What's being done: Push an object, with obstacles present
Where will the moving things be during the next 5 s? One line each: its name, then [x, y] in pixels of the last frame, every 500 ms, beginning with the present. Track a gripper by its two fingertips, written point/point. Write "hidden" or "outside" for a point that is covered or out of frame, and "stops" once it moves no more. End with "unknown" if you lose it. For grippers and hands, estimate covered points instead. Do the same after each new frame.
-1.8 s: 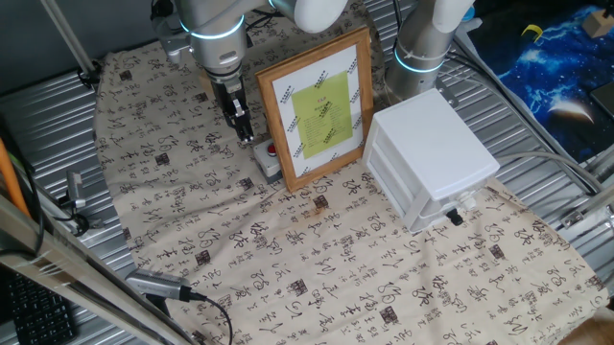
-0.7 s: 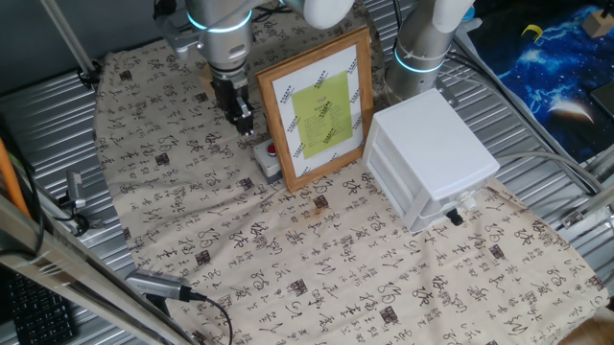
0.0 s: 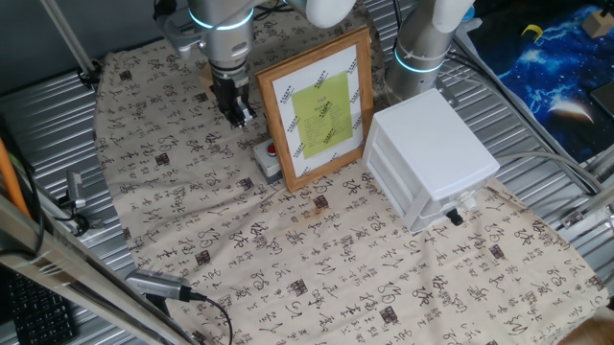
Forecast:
robot gripper: [243, 135]/[246, 133] [242, 135]/[245, 133] [242, 135]/[245, 133] [235, 132]/[238, 130] [227, 128]/[230, 126] [224, 108]/[226, 106] [225, 77]/[228, 76] [228, 58]/[230, 57] stops

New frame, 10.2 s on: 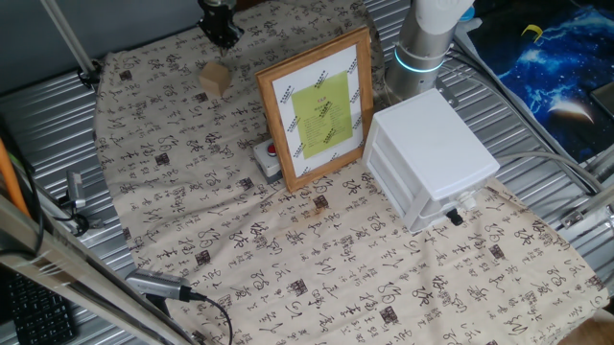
robot gripper: [224, 57]/[226, 58] [224, 57]/[226, 58] [218, 59]/[221, 60] [218, 63]/[221, 64] [218, 71]/[221, 71] [216, 77]/[219, 78] [213, 80]/[216, 81] stops

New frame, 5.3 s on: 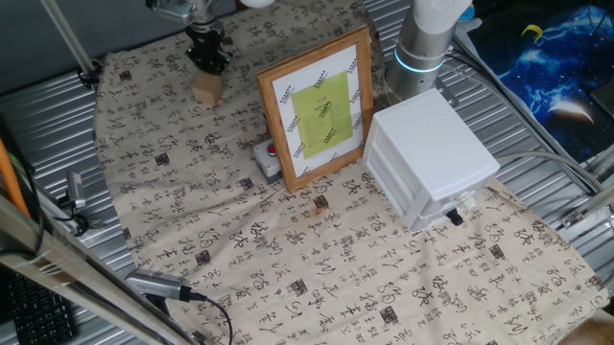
wooden block: [207, 89] [206, 90] [204, 93] [200, 103] [196, 114] [192, 128] [193, 139] [196, 145] [197, 148] [201, 152] [203, 153]
robot gripper: [211, 81]/[214, 82] [210, 82]/[212, 83] [204, 84]/[207, 85] [200, 93]/[202, 94] [194, 104]/[197, 105] [188, 119]/[191, 119] [183, 132]/[186, 132] [181, 139]/[184, 139] stops

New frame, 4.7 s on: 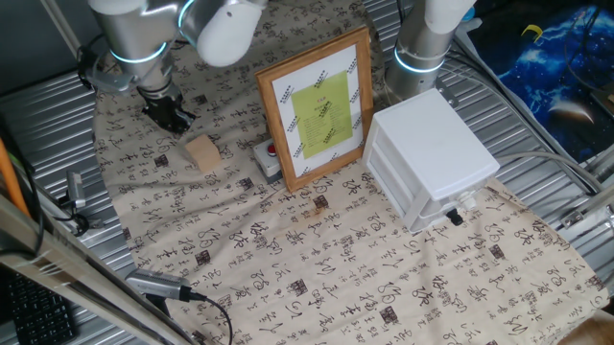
robot gripper: [178, 140]/[181, 140] [179, 135]/[182, 135] [186, 131]/[189, 131] [185, 136]/[188, 134] [184, 143]/[187, 141] [188, 142]/[191, 140] [188, 142]/[191, 140] [188, 143]/[191, 141] [193, 148]/[196, 146] [190, 153]/[193, 151] [190, 167]/[193, 165]

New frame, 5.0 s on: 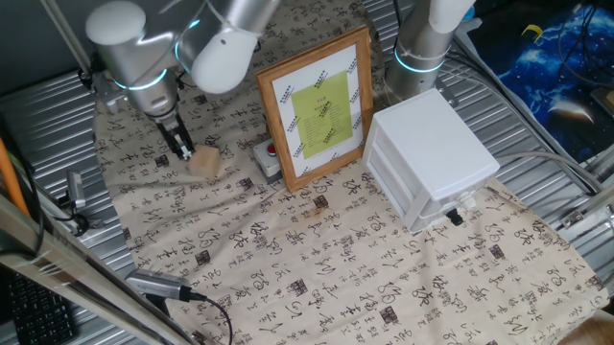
wooden block: [204, 161] [204, 161] [204, 161] [204, 161] [204, 161] [204, 161] [204, 161] [204, 161] [204, 161] [204, 161] [197, 174]
robot gripper: [190, 167]/[193, 165] [192, 154]/[195, 152] [194, 141]/[197, 139] [195, 133]/[198, 131] [196, 132]/[199, 130] [195, 130]/[198, 128] [194, 129]/[197, 128] [193, 129]/[196, 128] [209, 133]/[212, 133] [212, 153]/[215, 154] [207, 169]/[210, 170]

